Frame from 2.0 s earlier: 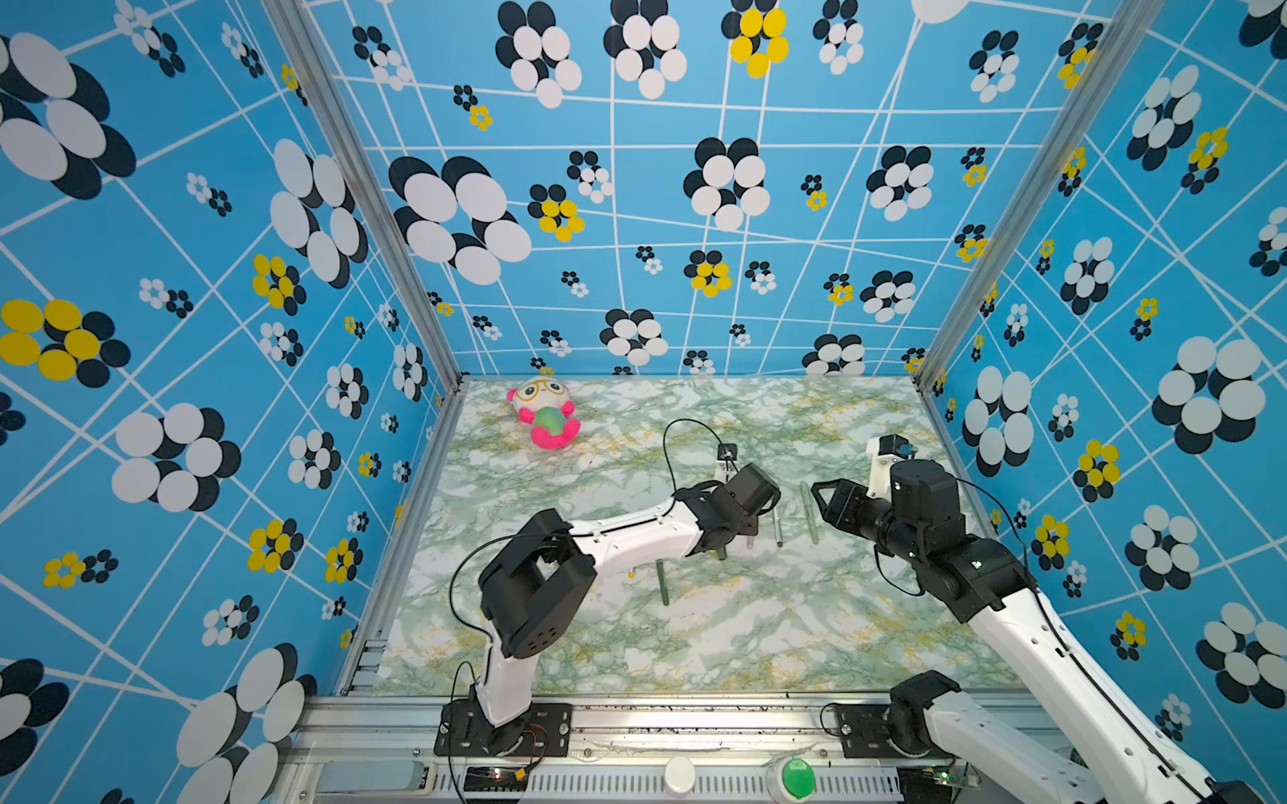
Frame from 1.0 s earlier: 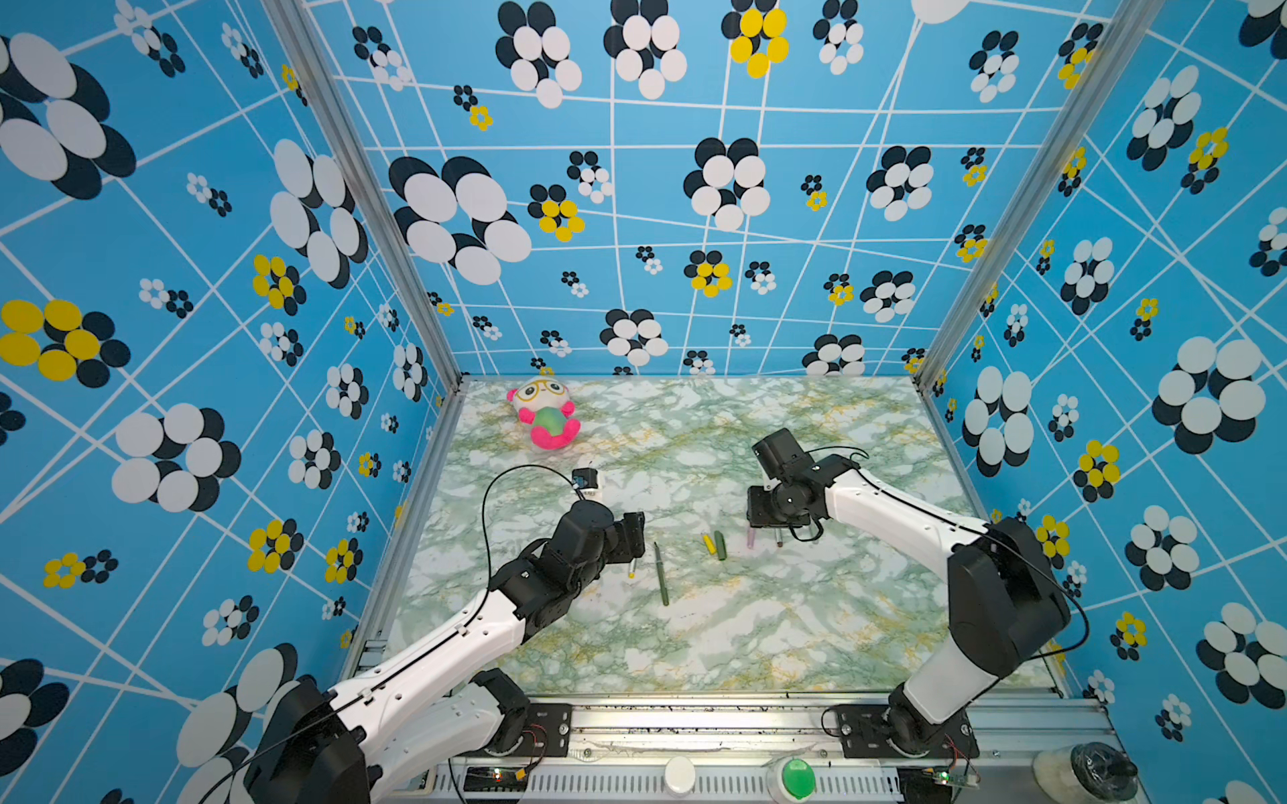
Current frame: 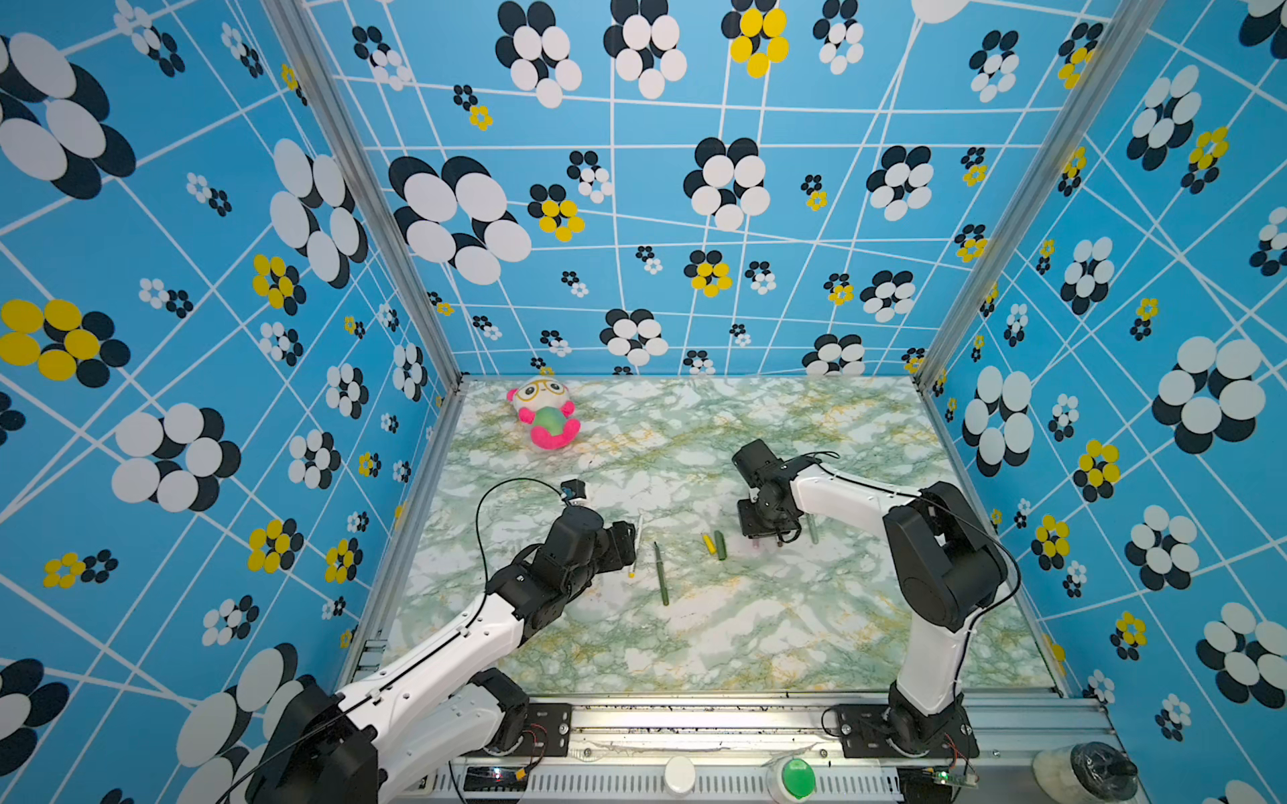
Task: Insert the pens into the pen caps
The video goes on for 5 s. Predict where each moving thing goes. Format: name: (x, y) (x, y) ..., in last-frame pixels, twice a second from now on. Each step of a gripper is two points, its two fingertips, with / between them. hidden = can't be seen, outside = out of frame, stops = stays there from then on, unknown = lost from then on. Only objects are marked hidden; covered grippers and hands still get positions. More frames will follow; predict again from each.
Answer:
dark green pen: (660, 573) (660, 573) (660, 573) hidden hidden hidden hidden (703, 524) stops
robot's left gripper: (596, 536)/(633, 529) (597, 554)/(631, 546) (627, 589)/(659, 586) (649, 591)/(674, 590) (663, 581)/(677, 581) (668, 579)/(673, 579) (674, 570)/(679, 570) (709, 533)/(713, 534) (715, 527)/(719, 527) stops
robot's right gripper: (751, 530)/(766, 528) (737, 510)/(755, 508) (721, 528)/(739, 525) (721, 531)/(739, 528) (722, 531)/(740, 528) (722, 529)/(740, 526) (728, 503)/(749, 502) (719, 484)/(741, 489) (702, 496)/(719, 501) (706, 501)/(710, 502) (703, 494)/(706, 495)

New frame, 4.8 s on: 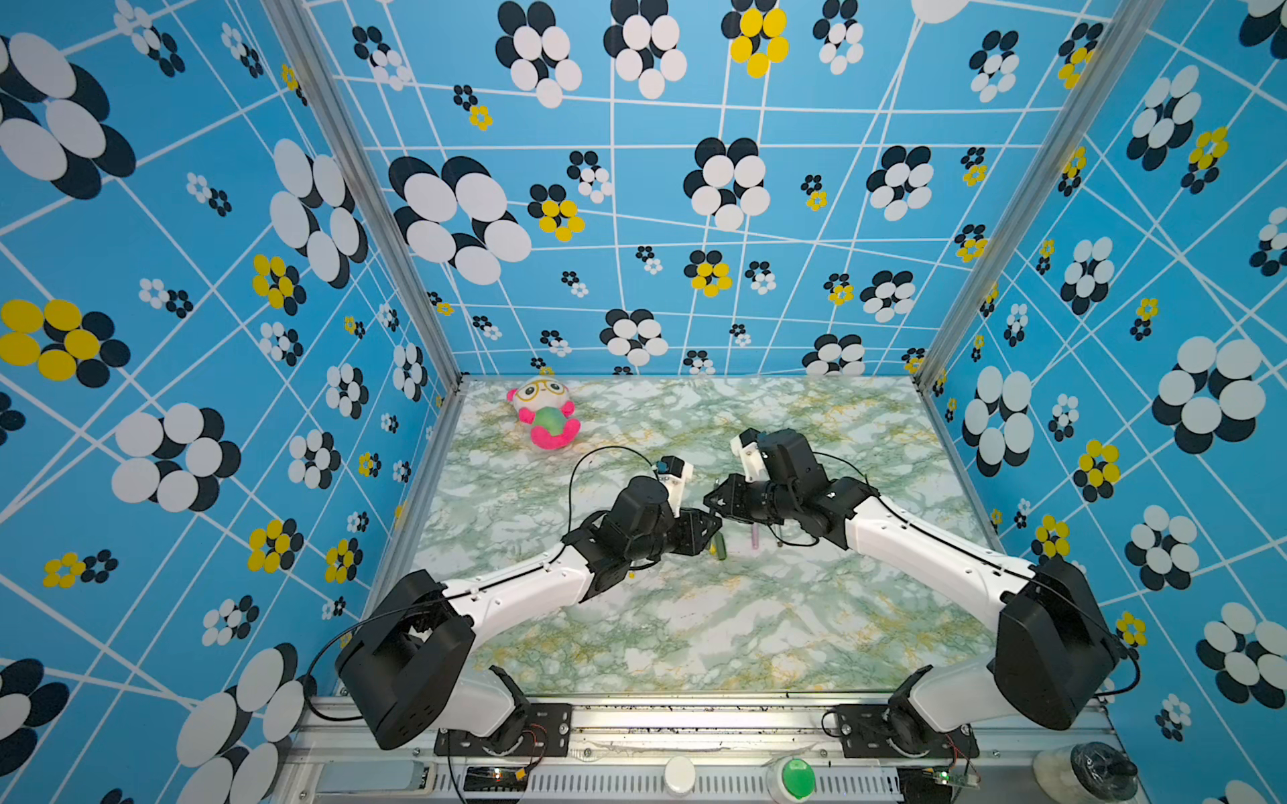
dark green pen: (710, 521) (706, 521) (687, 516) (667, 529) (661, 535) (659, 536) (659, 536) (658, 535) (659, 536) (689, 543) (701, 543)
dark green pen cap: (720, 545) (720, 545) (720, 545) (720, 545) hidden hidden hidden hidden hidden hidden (714, 482)
robot's left gripper: (710, 522)/(721, 523) (713, 525)/(718, 526) (694, 528)/(699, 528) (670, 547)/(675, 547) (663, 554)/(669, 554) (663, 554)/(669, 554) (662, 553)/(668, 553) (662, 552)/(667, 552) (662, 553)/(668, 553) (692, 564)/(697, 565) (704, 562)/(709, 563)
robot's right gripper: (705, 500)/(709, 501) (702, 495)/(706, 495) (701, 496)/(714, 499) (722, 534)/(734, 533) (716, 542)/(727, 540) (717, 548)/(726, 546) (714, 546)/(723, 544) (713, 544)/(720, 542) (716, 514)/(723, 513) (720, 485)/(726, 486) (711, 483)/(717, 485)

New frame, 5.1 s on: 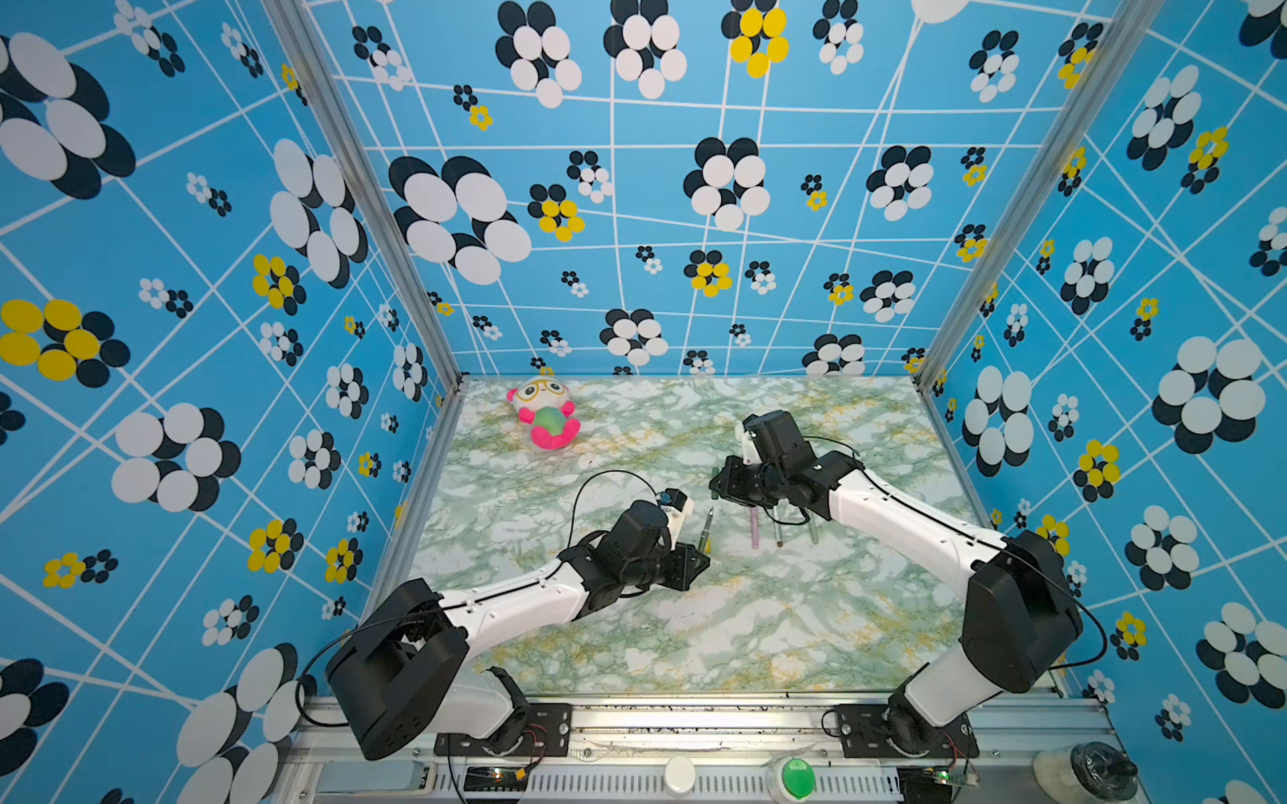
dark green pen: (702, 543) (702, 539) (700, 537) (699, 535) (695, 532) (691, 528) (688, 527) (682, 521) (678, 505) (677, 492) (682, 482)
dark green pen cap: (714, 482) (712, 484) (709, 486) (705, 488) (700, 486) (697, 484) (694, 484) (686, 486) (682, 472) (683, 463) (688, 456)
robot's left gripper: (704, 562)/(709, 563) (703, 559)/(708, 560) (702, 558)/(707, 559) (702, 554)/(707, 555) (699, 550)/(704, 551) (697, 547)/(702, 547) (694, 542)/(699, 543) (688, 534)/(693, 534) (682, 517)/(687, 518) (681, 506)/(686, 507) (685, 500)/(690, 500)
robot's right gripper: (711, 485)/(717, 487) (708, 486)/(714, 488) (705, 488)/(711, 490) (702, 491)/(707, 493) (695, 488)/(701, 490) (693, 489)/(699, 490) (689, 489)/(695, 489) (683, 492)/(688, 493) (678, 479)/(683, 480) stops

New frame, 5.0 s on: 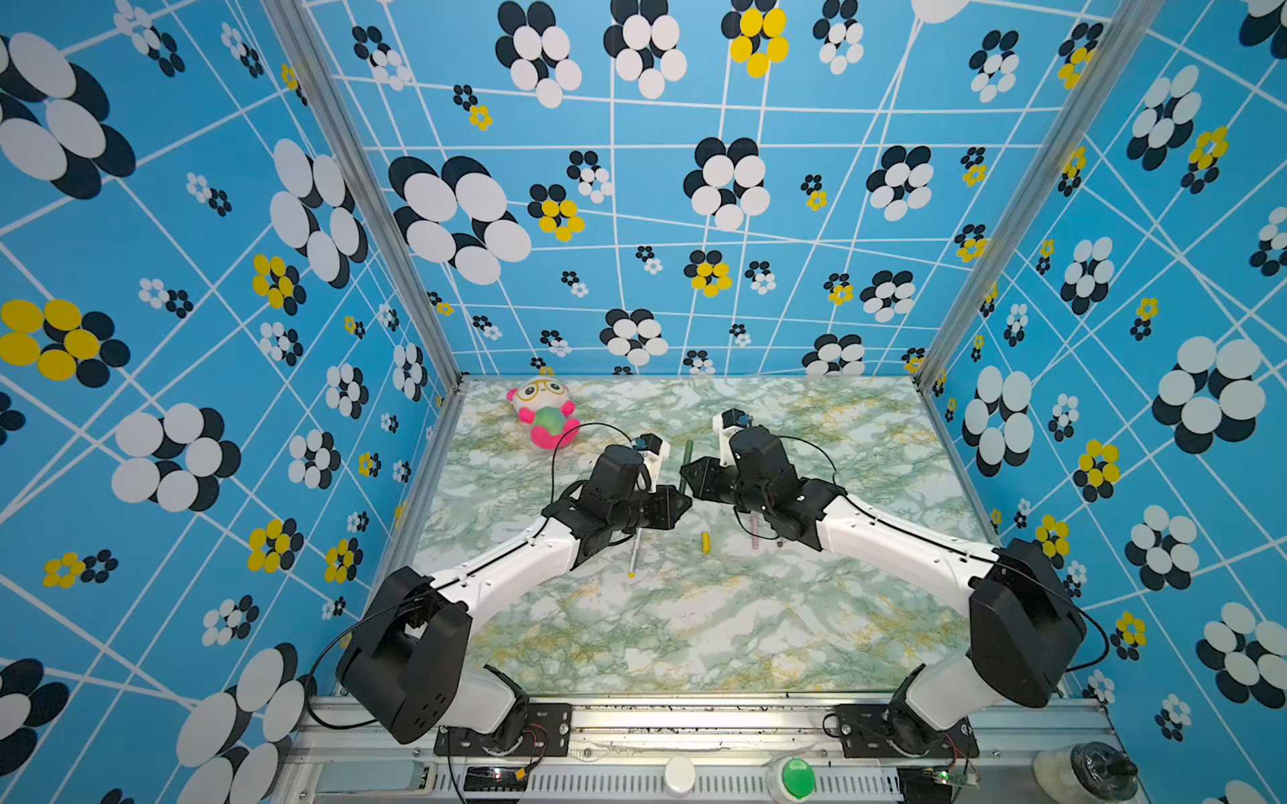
dark green pen: (682, 482) (706, 505) (720, 507) (723, 501) (726, 500) (727, 497) (721, 513) (729, 523) stops
dark green pen cap: (688, 456) (712, 478) (724, 480) (727, 477) (730, 474) (730, 468) (718, 480) hidden hidden hidden hidden
robot's left gripper: (685, 500)/(690, 500) (708, 525)/(713, 526) (722, 531)/(727, 532) (727, 527)/(732, 527) (729, 526)/(734, 527) (706, 534)/(734, 541) (668, 534)/(706, 547) (648, 532)/(692, 547) (645, 531)/(690, 545) (644, 530)/(689, 545) (635, 528)/(680, 539)
robot's right gripper: (681, 472)/(687, 474) (728, 473)/(743, 475) (727, 514)/(742, 516) (719, 509)/(730, 511) (720, 508)/(724, 509) (724, 500)/(729, 500) (716, 512)/(721, 512) (726, 524)/(731, 524) stops

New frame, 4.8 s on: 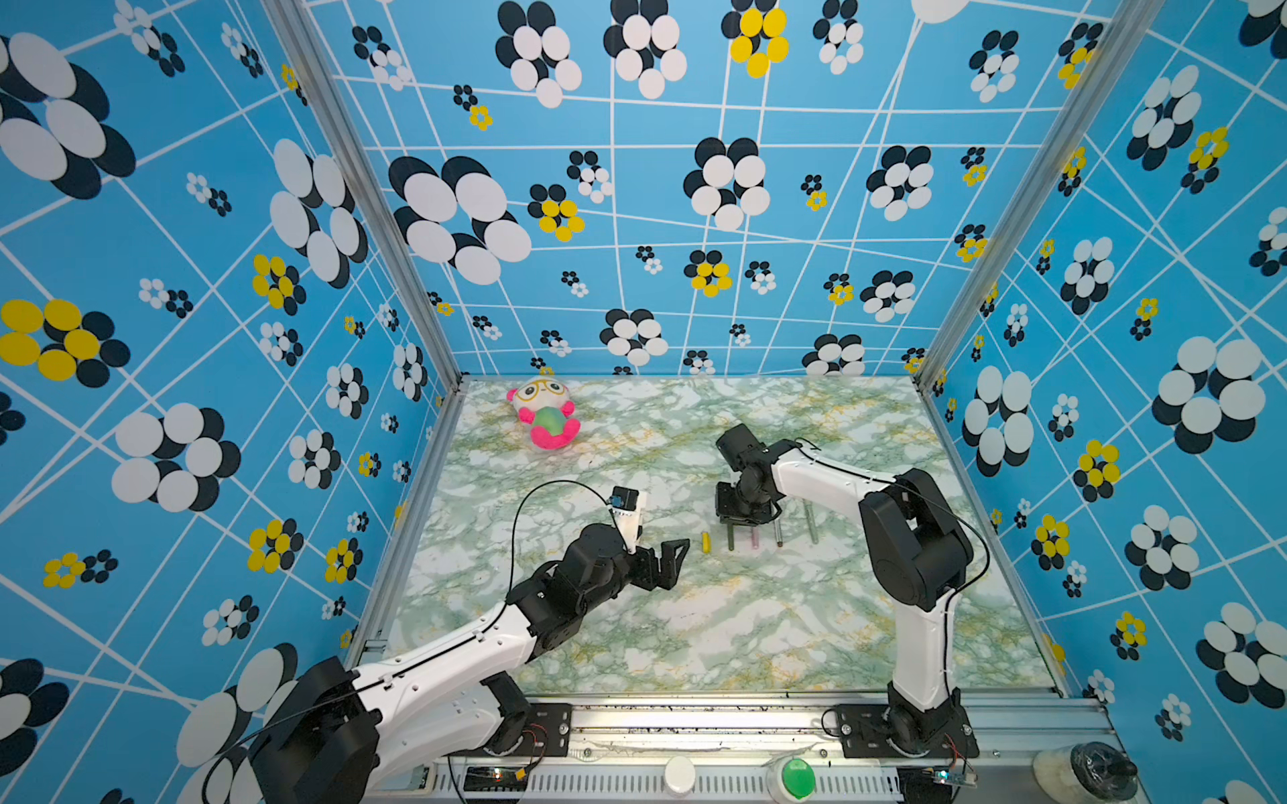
white pen with yellow end: hidden hidden (636, 547) (636, 547) hidden hidden (674, 511) (689, 506) (692, 505) (690, 509) (672, 506)
robot's left gripper: (643, 530)/(688, 543) (605, 544)/(647, 541) (611, 555)/(644, 553) (623, 551)/(646, 555) (628, 558)/(640, 560) (639, 555)/(645, 556) (678, 518)/(682, 519) (688, 520)/(692, 520) (685, 520)/(696, 521) (687, 523)/(692, 524) (680, 521)/(685, 521)
robot's right gripper: (723, 520)/(734, 522) (724, 508)/(738, 510) (706, 537)/(722, 535) (706, 532)/(723, 529) (707, 529)/(724, 526) (716, 511)/(733, 510) (705, 482)/(723, 486) (680, 492)/(695, 496) (684, 496)/(687, 497) (681, 499)/(685, 500) (674, 499)/(687, 501)

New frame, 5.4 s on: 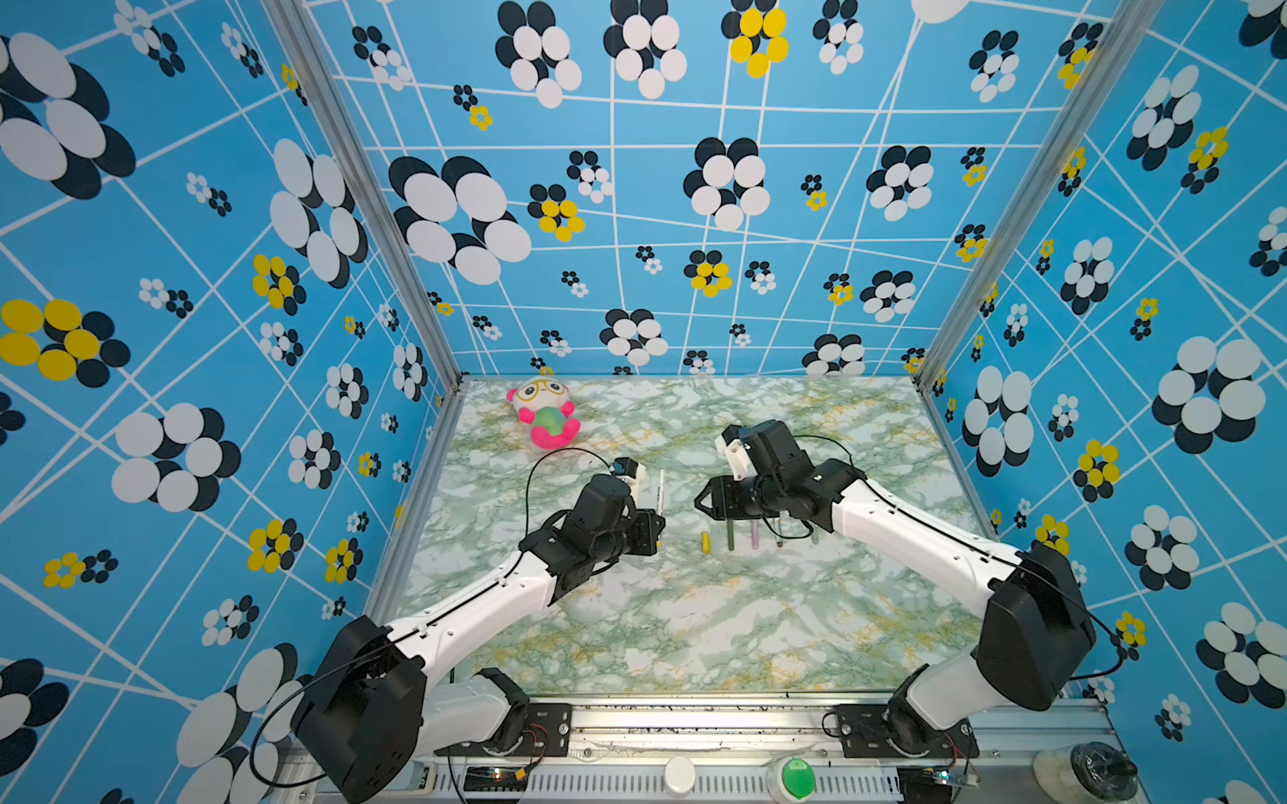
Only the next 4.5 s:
white pen with yellow end: (660, 505) (633, 516) (615, 516) (609, 515) stops
robot's left gripper: (659, 523)/(664, 523) (633, 533)/(639, 533) (616, 536)/(621, 535) stops
robot's right gripper: (696, 504)/(716, 503) (723, 519)/(745, 511) (718, 540)/(738, 526) (716, 547)/(735, 533) (703, 551)/(723, 538) (681, 528)/(700, 515) (681, 545)/(696, 529) (685, 547)/(700, 532) (693, 557)/(706, 544) (699, 553)/(703, 550)

